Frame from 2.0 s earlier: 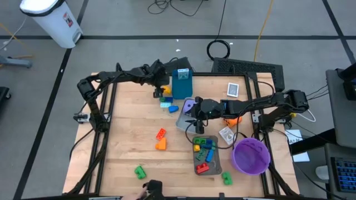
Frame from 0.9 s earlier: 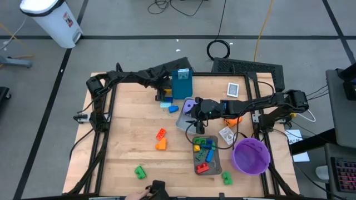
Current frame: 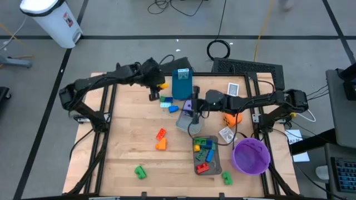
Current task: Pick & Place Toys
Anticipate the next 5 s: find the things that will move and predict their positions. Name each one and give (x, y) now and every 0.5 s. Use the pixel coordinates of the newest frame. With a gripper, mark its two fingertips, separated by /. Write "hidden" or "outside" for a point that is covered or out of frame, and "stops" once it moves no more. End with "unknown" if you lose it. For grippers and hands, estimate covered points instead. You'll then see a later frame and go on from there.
yellow toy block: (164, 86) (176, 97) (177, 97) (177, 97) (177, 97) (189, 102) (200, 122) hidden hidden hidden (198, 164)
robot's left gripper: (162, 84)/(162, 89) (175, 94)/(175, 99) (177, 94)/(177, 100) (177, 94)/(177, 100) (176, 88)/(177, 99) (155, 78)/(158, 89) (163, 94)/(164, 102) (173, 101)/(173, 107) (175, 103)/(175, 110) (175, 112)/(174, 119) (175, 117)/(174, 123)
robot's right gripper: (179, 109)/(179, 101) (178, 103)/(178, 95) (179, 101)/(180, 93) (179, 100)/(180, 95) (179, 100)/(180, 96) (191, 101)/(192, 97) (204, 123)/(204, 119) (208, 150)/(208, 146) (207, 161)/(207, 157) (203, 164)/(203, 160) (202, 164)/(201, 154)

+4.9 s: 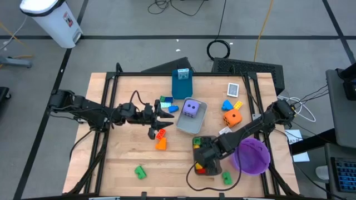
robot's left gripper: (175, 117)/(174, 123) (175, 115)/(174, 123) (160, 119)/(161, 125) (156, 129)/(157, 133) (156, 104)/(158, 108) (157, 95)/(159, 104) (164, 91)/(166, 100) (158, 91)/(161, 100) (160, 91)/(160, 100) stops
robot's right gripper: (202, 165)/(201, 155) (200, 149)/(200, 139) (183, 139)/(183, 129) (184, 140)/(183, 131) stops

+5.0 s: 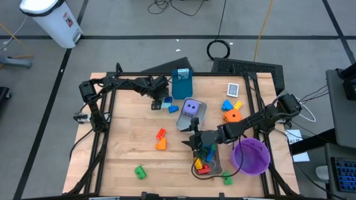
robot's left gripper: (161, 93)/(161, 101) (161, 95)/(161, 100) (161, 95)/(161, 99) (160, 90)/(160, 91) (160, 83)/(162, 88) (154, 77)/(161, 83) (155, 79)/(164, 87) (157, 84)/(165, 91) (158, 86)/(164, 91) (161, 87)/(163, 91) (155, 85)/(158, 89)

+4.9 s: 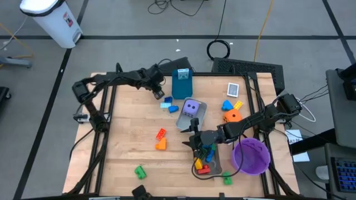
small green toy block: hidden (157, 103) (166, 120) (172, 130) (175, 133) (176, 134) (178, 135) (181, 137) (189, 141) (201, 152) (203, 156)
robot's left gripper: (157, 85)/(160, 89) (158, 100)/(159, 104) (168, 123)/(167, 128) (175, 129)/(174, 135) (177, 131)/(176, 136) (177, 133)/(176, 139) (179, 131)/(177, 141) (175, 120)/(172, 131) (177, 118)/(176, 129) (188, 120)/(187, 131) (190, 120)/(189, 131)
robot's right gripper: (182, 142)/(181, 132) (182, 142)/(180, 132) (177, 139)/(175, 130) (176, 137)/(175, 128) (176, 139)/(174, 132) (175, 137)/(175, 134) (176, 135)/(175, 132) (179, 136)/(179, 134) (188, 142)/(188, 139) (204, 151)/(204, 147) (205, 158)/(205, 155)

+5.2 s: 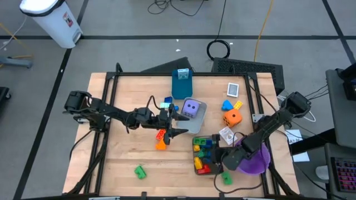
robot's left gripper: (190, 120)/(189, 131) (190, 120)/(189, 131) (190, 120)/(189, 131) (190, 120)/(189, 131) (190, 120)/(189, 131) (190, 120)/(189, 131) (190, 120)/(188, 131) (187, 110)/(189, 120) (176, 81)/(182, 89) stops
robot's right gripper: (202, 156)/(202, 152) (198, 153)/(198, 150) (198, 156)/(197, 148) (203, 164)/(199, 154) (202, 164)/(199, 154) (197, 144)/(198, 134) (208, 103)/(211, 97) (222, 82)/(226, 77) (225, 80)/(230, 78) (231, 79)/(237, 77) (229, 76)/(239, 75)

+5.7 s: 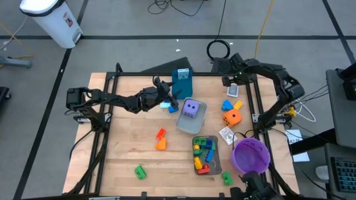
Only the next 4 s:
deck of playing cards: (233, 90) (233, 90) (234, 90) (234, 88) (232, 85) (229, 81) (197, 72) (188, 87) (184, 92)
robot's left gripper: (177, 82)/(183, 89) (176, 83)/(182, 90) (176, 83)/(182, 90) (176, 83)/(182, 90) (176, 83)/(182, 90) (169, 76)/(176, 83) (165, 75)/(171, 83) (175, 77)/(177, 86) (179, 82)/(180, 92)
robot's right gripper: (227, 86)/(238, 85) (228, 88)/(238, 87) (230, 89)/(240, 88) (234, 91)/(240, 90) (237, 92)/(239, 91) (224, 78)/(226, 77) (196, 73)/(197, 72) (183, 93)/(183, 91) (182, 94)/(182, 92)

